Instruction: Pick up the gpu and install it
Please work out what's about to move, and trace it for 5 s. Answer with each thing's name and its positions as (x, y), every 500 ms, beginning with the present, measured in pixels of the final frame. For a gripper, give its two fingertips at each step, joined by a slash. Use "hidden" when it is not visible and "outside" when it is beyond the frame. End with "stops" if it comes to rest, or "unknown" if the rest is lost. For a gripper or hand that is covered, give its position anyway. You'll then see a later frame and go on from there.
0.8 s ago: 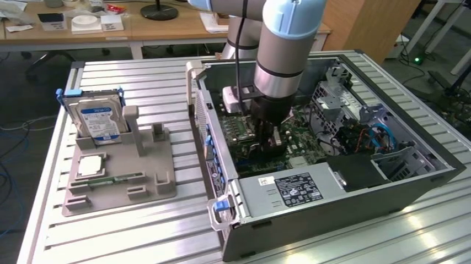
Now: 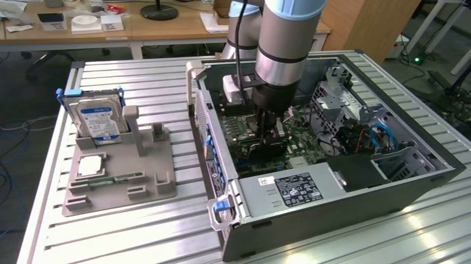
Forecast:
gripper: (260, 138)/(263, 147) (260, 138)/(263, 147) (261, 142)/(262, 143) (261, 142)/(261, 143) (261, 142)/(261, 143) (260, 143)/(260, 143) (254, 144)/(254, 144) (251, 144)/(251, 144) (250, 142)/(250, 142) stops

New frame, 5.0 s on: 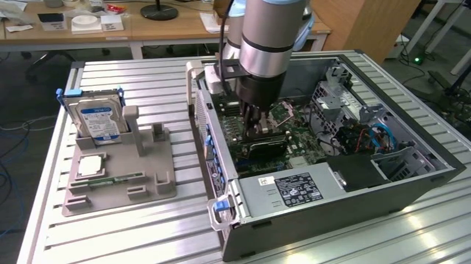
gripper: (247, 140)/(247, 140) (239, 141)/(239, 141) (234, 141)/(234, 141) (233, 138)/(233, 138) (231, 137)/(231, 137) (228, 138)/(228, 138) (225, 139)/(225, 139) (226, 141)/(226, 141) (231, 140)/(231, 140) (234, 139)/(235, 140) (239, 139)/(239, 139)

